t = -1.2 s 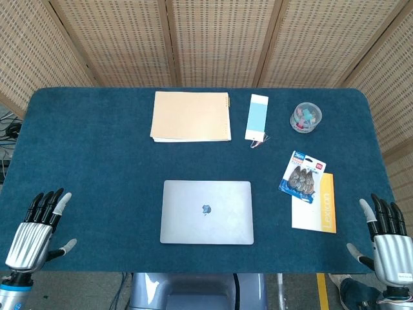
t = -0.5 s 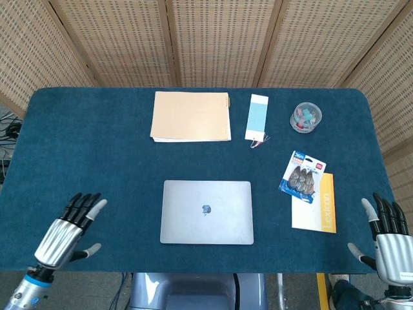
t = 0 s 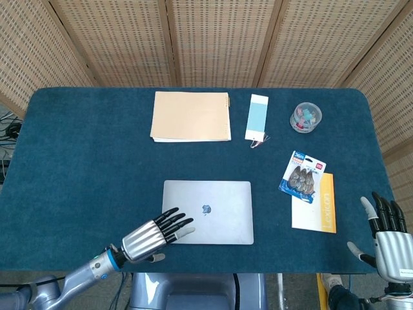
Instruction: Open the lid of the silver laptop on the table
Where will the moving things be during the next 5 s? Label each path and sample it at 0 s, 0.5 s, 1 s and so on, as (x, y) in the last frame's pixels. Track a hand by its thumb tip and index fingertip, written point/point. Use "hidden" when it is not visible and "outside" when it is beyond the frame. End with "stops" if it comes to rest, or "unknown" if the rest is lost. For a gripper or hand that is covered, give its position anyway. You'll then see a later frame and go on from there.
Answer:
silver laptop: (206, 212) (206, 212) (206, 212) (207, 212) (208, 209) (210, 203) (211, 196) (210, 189) stops
left robot hand: (164, 256)/(194, 229) (187, 251)/(219, 225) (200, 249)/(232, 225) (203, 247)/(235, 222) (205, 243)/(234, 219) (208, 235)/(235, 214) (209, 223)/(235, 199) (206, 207)/(229, 178) (206, 204)/(230, 176) (205, 201)/(230, 172) (204, 198)/(229, 169)
right robot hand: (348, 243)/(362, 198) (349, 243)/(363, 197) (351, 242)/(367, 196) (352, 242)/(368, 196) (351, 242)/(368, 196) (352, 242)/(368, 196) (348, 242)/(363, 196) (339, 243)/(348, 197) (299, 233)/(283, 217) (276, 232)/(257, 221) (261, 228)/(243, 218)

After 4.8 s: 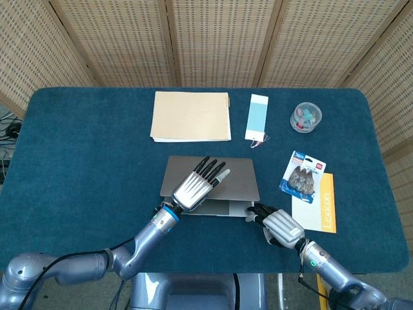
silver laptop: (210, 187) (209, 185) (208, 185) (208, 185) (207, 184) (206, 181) (207, 175) (207, 171) stops
left robot hand: (205, 199)/(230, 170) (203, 197)/(227, 169) (203, 196)/(228, 168) (201, 188)/(226, 160) (187, 163)/(206, 136) (180, 146)/(196, 119) (179, 134)/(193, 106) (177, 126)/(188, 95) (173, 121)/(183, 89) (169, 123)/(180, 90) (137, 135)/(143, 95)
right robot hand: (265, 230)/(246, 220) (256, 225)/(239, 215) (252, 222)/(237, 212) (252, 222)/(237, 211) (249, 226)/(234, 215) (247, 228)/(232, 218) (245, 228)/(231, 218) (246, 229)/(231, 219) (247, 228)/(233, 219) (253, 225)/(238, 213) (286, 216)/(274, 193)

